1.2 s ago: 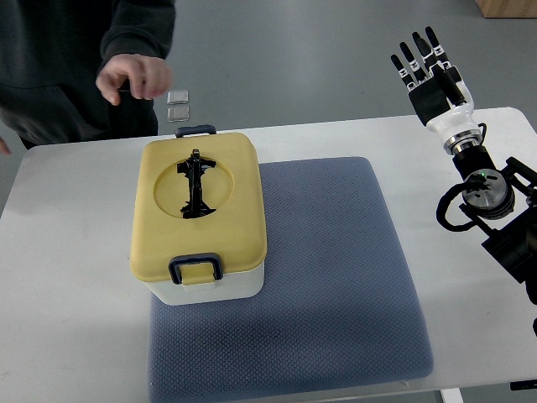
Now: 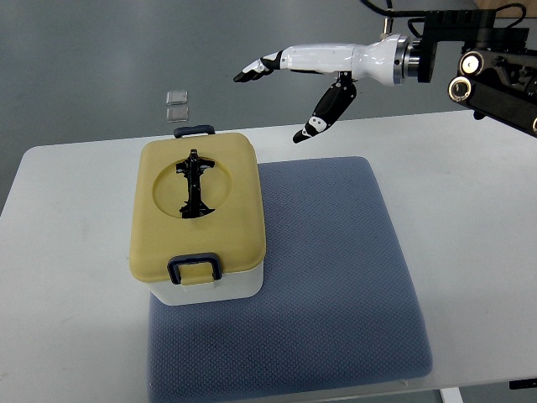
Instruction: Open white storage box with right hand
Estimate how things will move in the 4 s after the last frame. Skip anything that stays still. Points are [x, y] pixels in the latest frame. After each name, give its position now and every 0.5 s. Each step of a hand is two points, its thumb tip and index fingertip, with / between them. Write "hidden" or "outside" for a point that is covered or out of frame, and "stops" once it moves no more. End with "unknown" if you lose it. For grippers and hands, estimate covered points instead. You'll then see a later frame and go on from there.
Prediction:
yellow lid with black handle: [199, 204] [199, 204] [199, 204] [202, 175] [208, 127] [346, 140] [337, 220] [337, 245] [338, 246]
white and black robot hand: [294, 139]/[235, 80] [257, 155]/[196, 102] [220, 172]/[157, 124] [208, 147]/[158, 116] [216, 96]/[186, 89] [349, 107]/[324, 98] [348, 194]/[320, 175] [375, 194]/[332, 145] [414, 50]/[381, 32]

